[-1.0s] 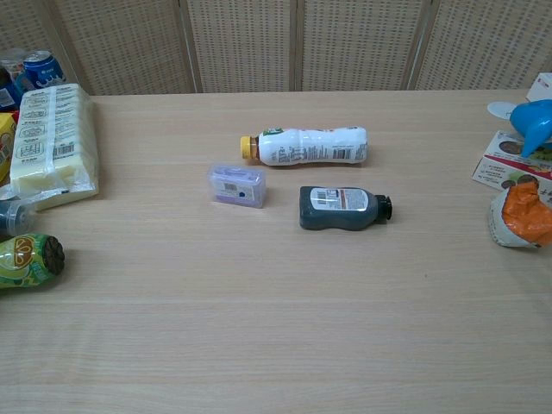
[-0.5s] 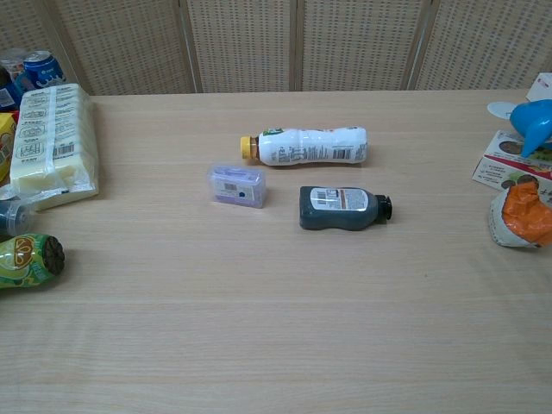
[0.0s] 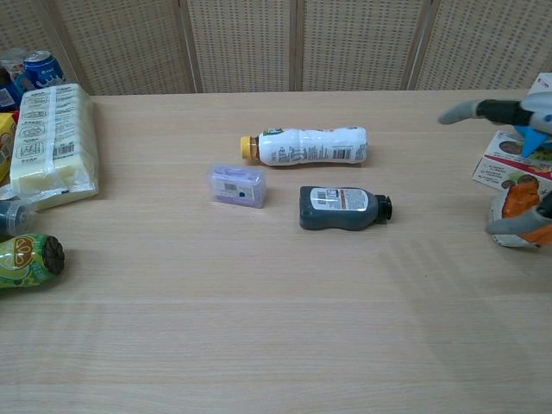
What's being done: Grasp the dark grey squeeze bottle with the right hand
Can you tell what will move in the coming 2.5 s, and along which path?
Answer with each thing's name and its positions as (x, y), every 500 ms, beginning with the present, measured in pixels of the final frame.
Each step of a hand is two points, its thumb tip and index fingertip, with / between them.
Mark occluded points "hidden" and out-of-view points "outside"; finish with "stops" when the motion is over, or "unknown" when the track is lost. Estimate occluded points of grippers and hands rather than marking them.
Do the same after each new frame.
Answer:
right robot hand: (487, 229)/(440, 121) (399, 234)/(372, 147) (374, 242)/(357, 168) (358, 247)/(342, 178) (350, 242)/(340, 190) (354, 234)/(349, 188)

